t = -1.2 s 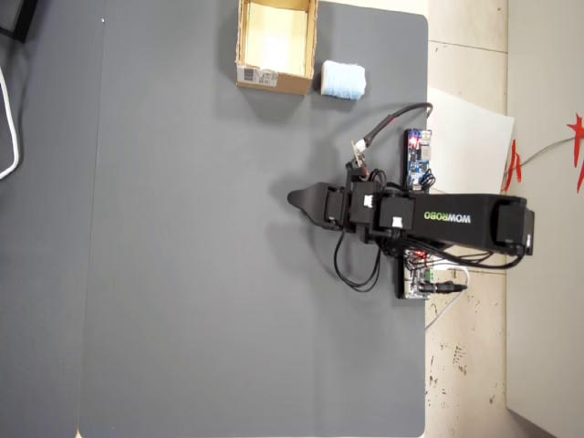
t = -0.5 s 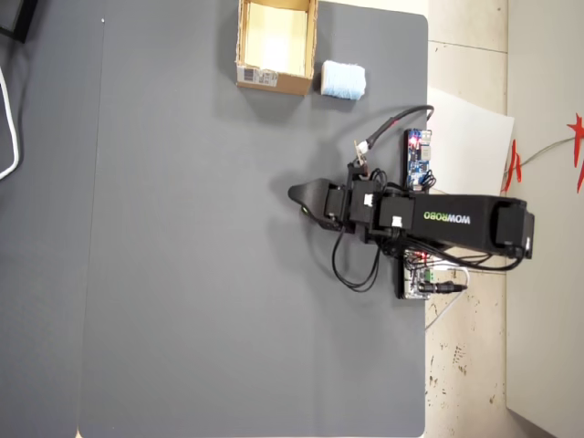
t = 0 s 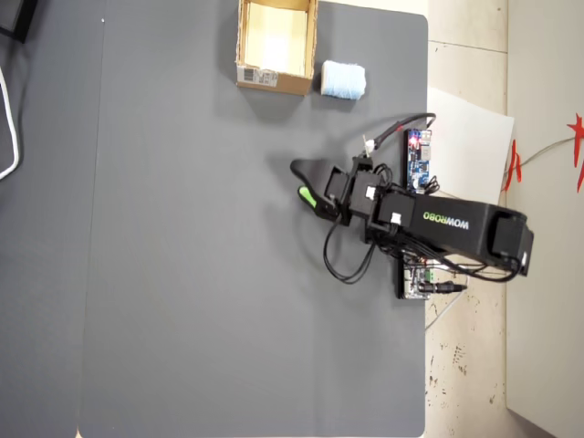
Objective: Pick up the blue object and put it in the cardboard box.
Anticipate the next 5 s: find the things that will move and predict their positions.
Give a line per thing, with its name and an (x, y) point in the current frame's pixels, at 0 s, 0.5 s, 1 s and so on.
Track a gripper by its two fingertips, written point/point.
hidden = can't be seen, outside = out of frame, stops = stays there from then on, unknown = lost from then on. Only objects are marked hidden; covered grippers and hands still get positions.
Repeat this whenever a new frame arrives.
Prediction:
light blue spool of yarn: (343, 80) (343, 80) (343, 80) (343, 80) (343, 78) (343, 77) (345, 79) (331, 56) (294, 31) (276, 47) (273, 51)
black robot gripper: (292, 164)/(299, 189) (303, 132)/(308, 172) (328, 92)/(324, 139) (333, 63)/(327, 114) (343, 61)/(336, 103) (341, 63)/(337, 95) (341, 62)/(339, 94) (322, 37)/(324, 74) (288, 19)/(294, 56) (274, 53)/(283, 84) (269, 130)/(280, 151)

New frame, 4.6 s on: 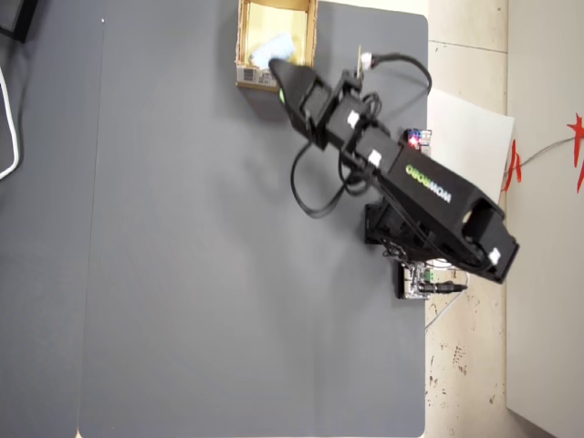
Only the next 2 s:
black robot gripper: (271, 61)/(280, 90) (268, 147)/(280, 166) (282, 193)/(291, 198) (285, 194)/(294, 200) (288, 196)/(297, 202)

